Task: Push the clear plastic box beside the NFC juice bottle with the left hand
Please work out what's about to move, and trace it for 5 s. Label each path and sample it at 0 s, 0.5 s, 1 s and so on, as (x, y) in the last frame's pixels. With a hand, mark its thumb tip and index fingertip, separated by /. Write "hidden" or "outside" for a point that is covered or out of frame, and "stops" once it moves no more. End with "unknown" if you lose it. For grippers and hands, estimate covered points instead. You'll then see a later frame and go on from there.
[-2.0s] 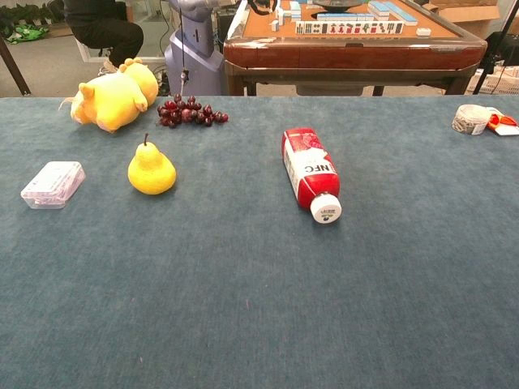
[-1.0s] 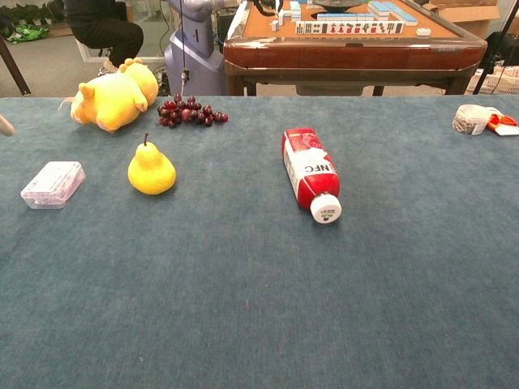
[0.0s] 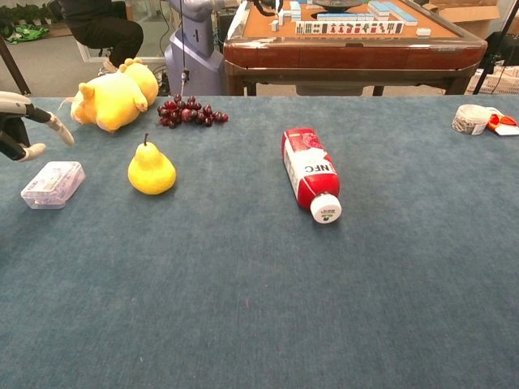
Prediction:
clear plastic box: (54, 185) (54, 185) (53, 187) (45, 196) (27, 217) (17, 228) stops
left robot hand: (43, 147)/(72, 143) (50, 156)/(77, 149) (50, 165)/(75, 158) (43, 173)/(68, 171) (27, 186)/(51, 191) (10, 178)/(37, 185) outside outside outside outside outside

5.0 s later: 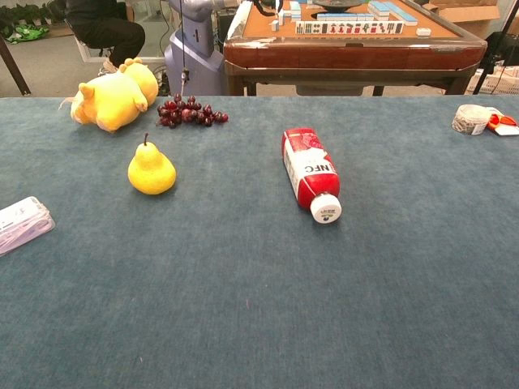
clear plastic box: (17, 228) (24, 230) (35, 232) (49, 232) (70, 231) (92, 229) (108, 229) (126, 227) (144, 225) (152, 224) (152, 224)
left robot hand: outside (0, 222)/(0, 195) (6, 223)/(0, 197) (23, 225)/(10, 200) (45, 226)/(30, 204) (67, 225)/(52, 203) (82, 226)/(69, 201) (101, 227)/(87, 202) (121, 228)/(108, 202) (127, 227)/(114, 200) (101, 214)/(89, 189)

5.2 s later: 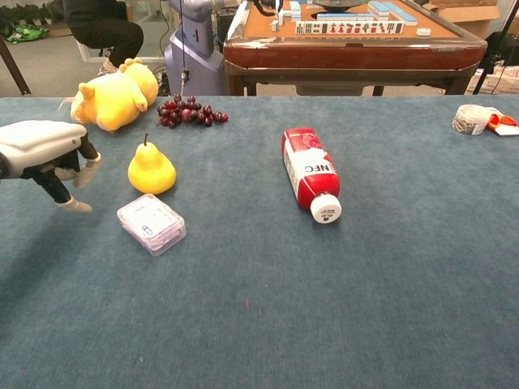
clear plastic box: (152, 224) (152, 224) (171, 227) (185, 229) (185, 229) (185, 229) (186, 229) (193, 224) (202, 217) (208, 208) (213, 201)
left robot hand: (90, 209)/(79, 185) (108, 208)/(96, 186) (137, 212)/(124, 189) (141, 214)/(124, 188) (133, 222)/(114, 193) (155, 243)/(140, 215) (167, 242)/(154, 214) (180, 236)/(167, 208) (192, 226)/(179, 199) (202, 216)/(189, 190) (210, 210)/(199, 184)

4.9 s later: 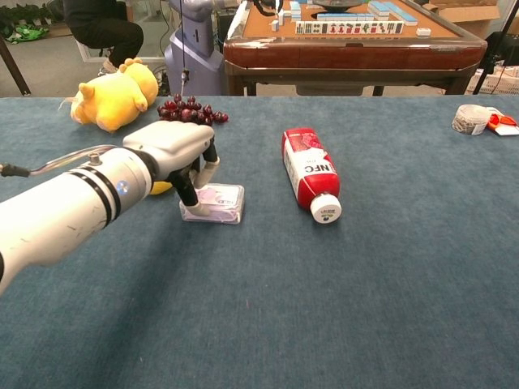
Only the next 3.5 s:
clear plastic box: (212, 203) (217, 196) (220, 190) (223, 184) stops
left robot hand: (208, 212)/(197, 186) (215, 205)/(203, 179) (218, 200)/(209, 174) (222, 192)/(214, 167) (200, 190)/(189, 164) (166, 182)/(150, 153) outside outside

